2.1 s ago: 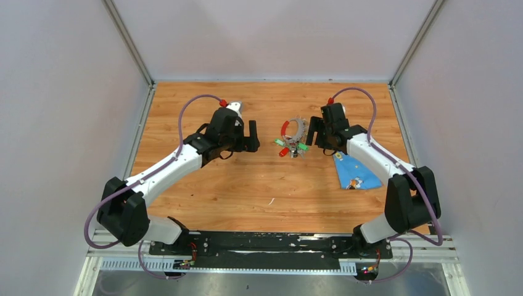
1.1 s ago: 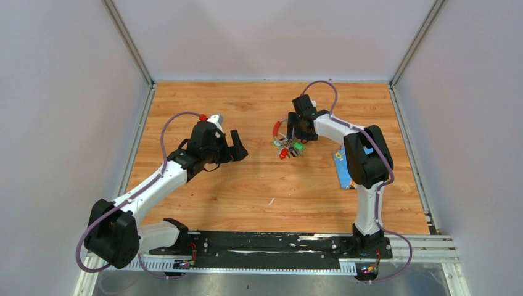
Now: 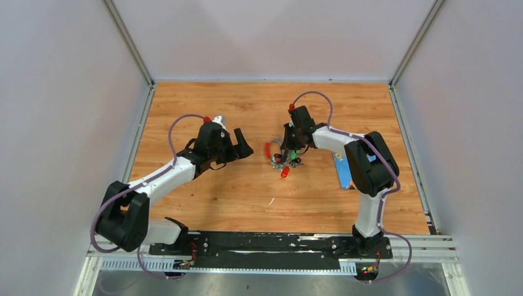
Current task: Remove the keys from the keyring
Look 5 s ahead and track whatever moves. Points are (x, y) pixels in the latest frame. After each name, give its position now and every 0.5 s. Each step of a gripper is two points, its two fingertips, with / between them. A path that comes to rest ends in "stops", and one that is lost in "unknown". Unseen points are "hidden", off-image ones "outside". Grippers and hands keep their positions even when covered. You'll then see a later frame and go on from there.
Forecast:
large metal keyring with red grip and tagged keys: (280, 154) (277, 161) (274, 156) (270, 145) (270, 128) (270, 120) stops
robot's left gripper: (233, 156)/(252, 150) (250, 165)/(262, 156) (268, 162)/(271, 159) (270, 148)/(270, 147) (273, 124)/(273, 123) (271, 114)/(271, 114) (271, 111)/(271, 111) (270, 111)/(270, 111) (269, 112)/(269, 112) (267, 111)/(267, 111) (270, 116)/(270, 116)
robot's right gripper: (284, 148)/(285, 148) (277, 156)/(279, 156) (277, 152)/(279, 152) (283, 140)/(300, 137) (285, 148)/(290, 141) (280, 149)/(284, 145) (272, 145)/(277, 141) (270, 140)/(275, 136) (269, 144)/(271, 142) (271, 146)/(271, 146) (272, 152)/(272, 152)

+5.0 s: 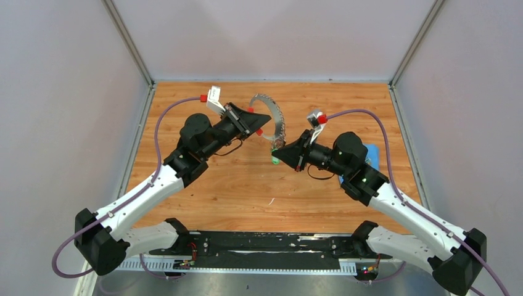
large metal keyring with red grip and tagged keys: (268, 120) (267, 123) (270, 126) (272, 128) (271, 128) (270, 129) (271, 130) (271, 131) (275, 136) (276, 139) (277, 141)
robot's left gripper: (269, 116)/(270, 116) (269, 119)/(269, 119) (273, 124)/(273, 124) (274, 125)/(274, 125) (273, 125)/(273, 125) (271, 125)/(271, 125) (272, 126)/(272, 126) (272, 127)/(272, 127) (277, 135)/(277, 135) (277, 137)/(277, 138) (278, 140)/(279, 140)
robot's right gripper: (272, 152)/(272, 152) (275, 152)/(275, 152) (275, 152)/(275, 152) (276, 152)/(276, 152) (278, 152)/(278, 152) (277, 156)/(277, 156) (276, 161)/(276, 161) (275, 165)/(275, 165) stops

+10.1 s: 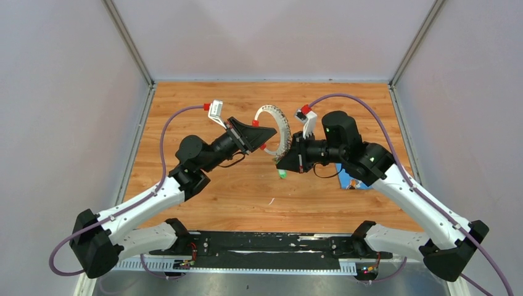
large metal keyring with red grip and tagged keys: (273, 133) (274, 133) (275, 133) (275, 135) (273, 136) (272, 138) (270, 140) (268, 142) stops
robot's left gripper: (276, 129)/(276, 129) (276, 129)/(276, 129) (277, 128)/(277, 128) (277, 130)/(277, 130) (274, 132)/(275, 132) (273, 134)/(273, 134) (271, 136)/(271, 135) (270, 138)/(270, 138) stops
robot's right gripper: (277, 165)/(277, 165) (281, 164)/(283, 163) (290, 163)/(294, 161) (284, 160)/(288, 158) (282, 152)/(287, 150) (276, 157)/(280, 156) (275, 158)/(278, 157) (274, 160)/(276, 160) stops

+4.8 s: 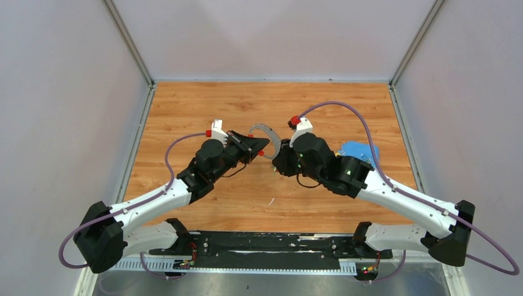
large metal keyring with red grip and tagged keys: (266, 144) (266, 145) (270, 152) (276, 155) (281, 157) (287, 166) (284, 156) (282, 147) stops
robot's left gripper: (268, 139)/(268, 139) (269, 141)/(269, 141) (275, 150)/(275, 150) (279, 156)/(279, 156) (285, 157)/(285, 157) (289, 164)/(289, 164) (285, 152)/(285, 152) (282, 143)/(282, 143) stops
robot's right gripper: (273, 161)/(276, 160) (275, 162)/(275, 162) (278, 171)/(278, 171) (278, 179)/(278, 179) (283, 178)/(283, 178) (286, 160)/(287, 160) (290, 159)/(294, 157) (288, 161)/(292, 158) (287, 163)/(291, 161) (285, 161)/(289, 159) (286, 159)/(287, 159)

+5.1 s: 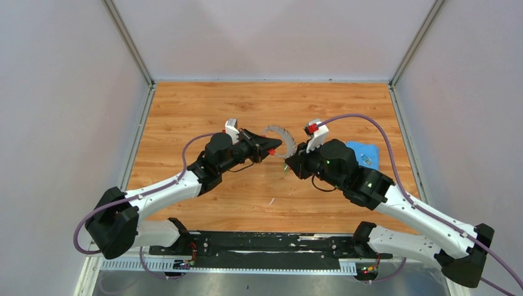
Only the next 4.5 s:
large metal keyring with red grip and tagged keys: (280, 145) (281, 146) (282, 149) (284, 158) (284, 170) stops
robot's left gripper: (281, 141)/(281, 141) (282, 143)/(282, 142) (283, 144)/(283, 144) (286, 156)/(287, 156) (284, 173)/(284, 173) (279, 175)/(285, 178) (270, 173)/(277, 176) (267, 178)/(272, 181) (262, 177)/(268, 184) (271, 172)/(275, 180)
robot's right gripper: (286, 159)/(287, 159) (286, 161)/(288, 160) (288, 161)/(288, 161) (287, 173)/(287, 173) (282, 192)/(282, 192) (282, 190)/(282, 190) (281, 186)/(281, 186) (278, 177)/(278, 177) stops

